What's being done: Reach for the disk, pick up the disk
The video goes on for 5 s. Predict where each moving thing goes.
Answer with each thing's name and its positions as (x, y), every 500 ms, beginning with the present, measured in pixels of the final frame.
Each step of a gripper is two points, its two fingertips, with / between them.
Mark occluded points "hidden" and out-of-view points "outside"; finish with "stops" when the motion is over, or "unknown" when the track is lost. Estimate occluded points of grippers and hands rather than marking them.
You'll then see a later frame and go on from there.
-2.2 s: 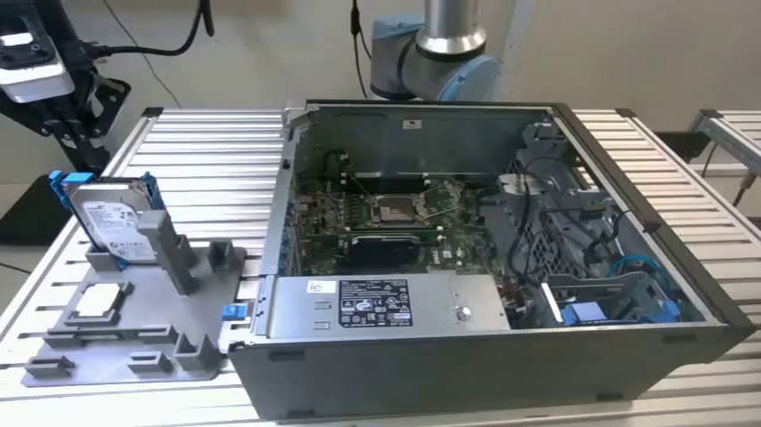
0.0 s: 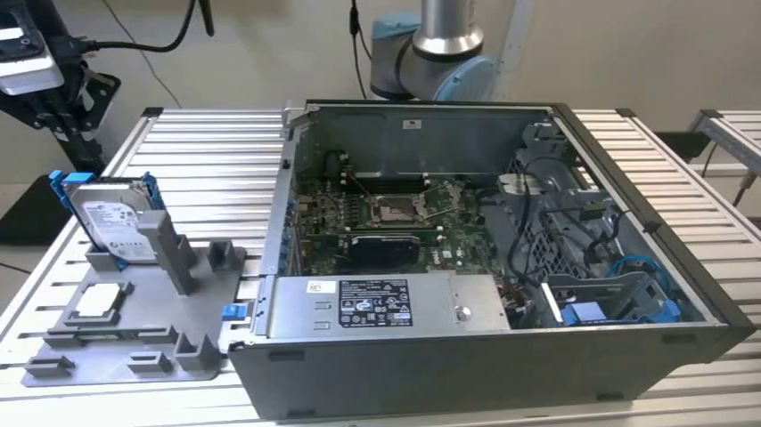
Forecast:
gripper: (89, 155)/(89, 155) (77, 156)/(77, 156) (72, 158)/(72, 158) stops

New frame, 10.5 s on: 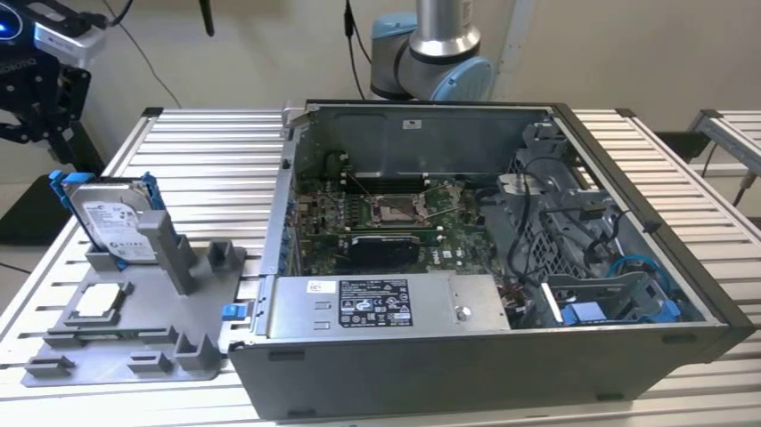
gripper: (65, 160)/(65, 160) (66, 161)/(66, 161) (66, 161)/(66, 161) (66, 162)/(66, 162) (66, 163)/(66, 163) (66, 163)/(66, 163) (66, 163)/(66, 163) (85, 133)/(32, 178) stops

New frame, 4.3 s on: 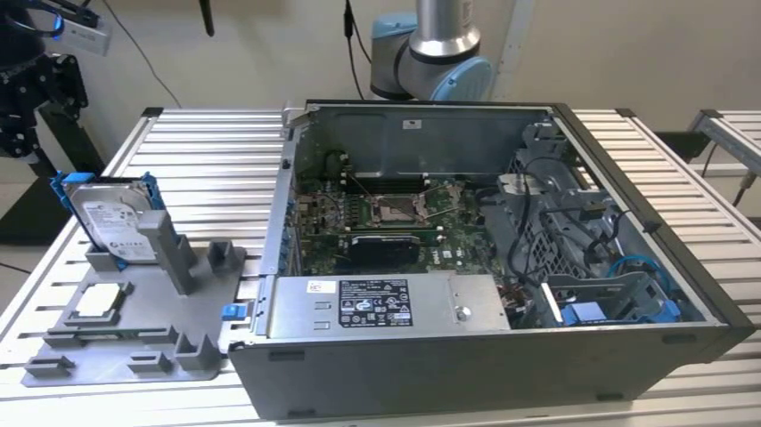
gripper: (84, 133)/(32, 178) (85, 134)/(33, 178) (89, 137)/(38, 181) (93, 143)/(44, 187) (96, 149)/(48, 193) (99, 154)/(52, 199) (101, 157)/(55, 202) stops

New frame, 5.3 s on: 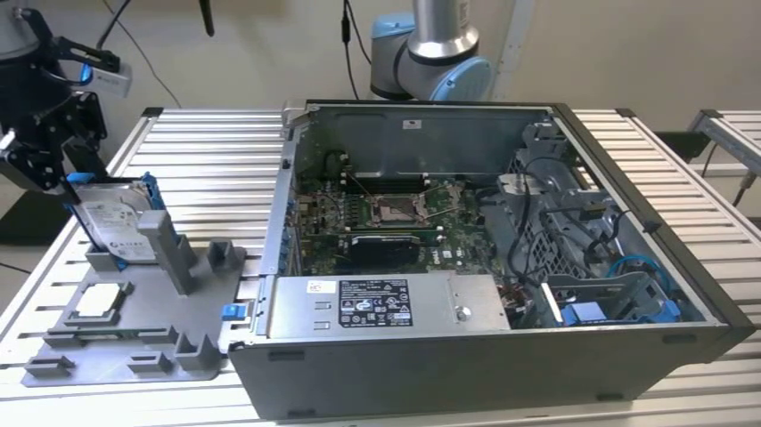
gripper: (104, 162)/(59, 207) (104, 163)/(60, 208) (105, 164)/(60, 209) (106, 166)/(62, 211) (109, 171)/(66, 216) (112, 176)/(70, 221) (114, 179)/(73, 225) (116, 182)/(75, 228) (117, 185)/(77, 230) stops

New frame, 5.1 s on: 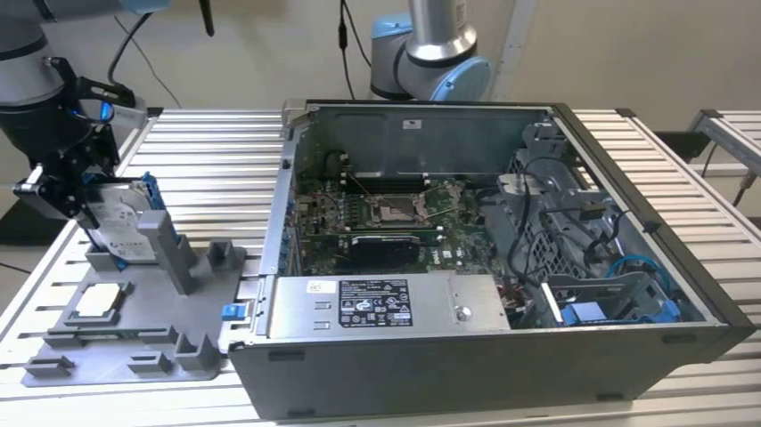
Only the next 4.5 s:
gripper: (118, 187)/(81, 232) (105, 215)/(105, 215) stops

